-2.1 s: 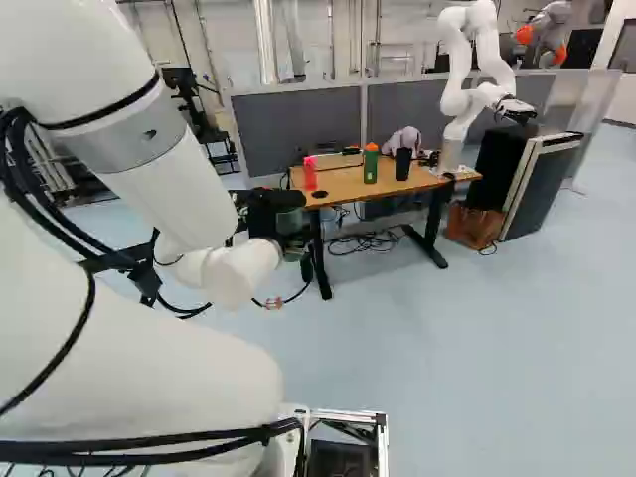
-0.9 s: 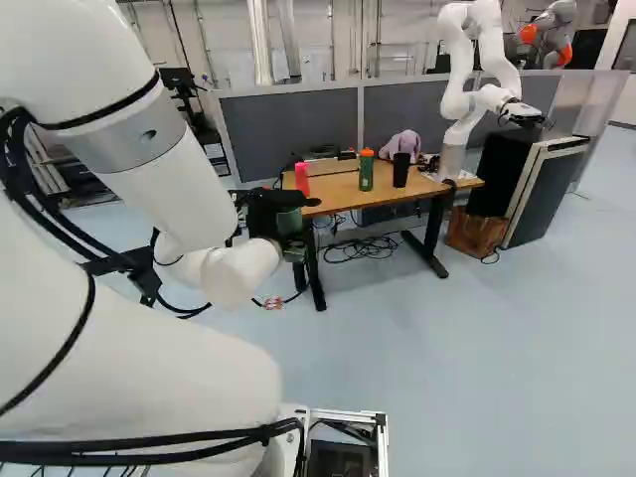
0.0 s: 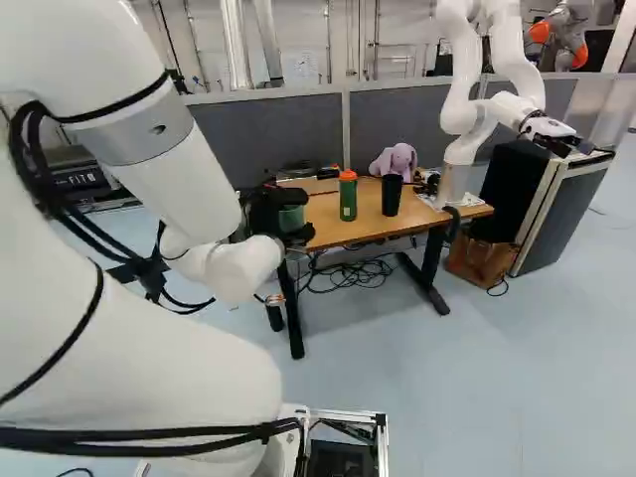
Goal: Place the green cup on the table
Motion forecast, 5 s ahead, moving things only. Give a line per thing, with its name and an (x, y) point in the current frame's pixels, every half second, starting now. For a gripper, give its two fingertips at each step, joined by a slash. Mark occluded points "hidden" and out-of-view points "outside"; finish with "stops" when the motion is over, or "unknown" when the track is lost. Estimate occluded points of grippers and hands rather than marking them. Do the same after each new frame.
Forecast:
green cup: (292, 231) (297, 220) (301, 209) (306, 199) (309, 193) (311, 189) (310, 193) (307, 197) stops
black robot gripper: (302, 204)/(314, 232) (306, 196)/(317, 221) (310, 187)/(320, 210) (314, 180)/(323, 200) (316, 176)/(325, 194) (318, 173)/(327, 189) (317, 177)/(325, 192) (314, 181)/(322, 197) (315, 180)/(324, 200) (317, 175)/(329, 199) (318, 171)/(330, 194)

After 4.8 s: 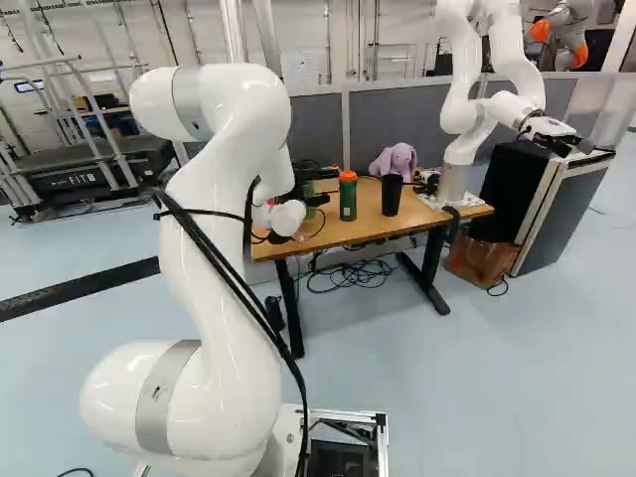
black robot gripper: (318, 174)/(330, 198) (318, 167)/(329, 189) (316, 160)/(327, 181) (313, 160)/(324, 183) (308, 162)/(321, 187) (305, 164)/(318, 191) (301, 166)/(315, 194) (299, 167)/(313, 197) (300, 168)/(314, 199) (301, 173)/(317, 206) (303, 182)/(320, 217)

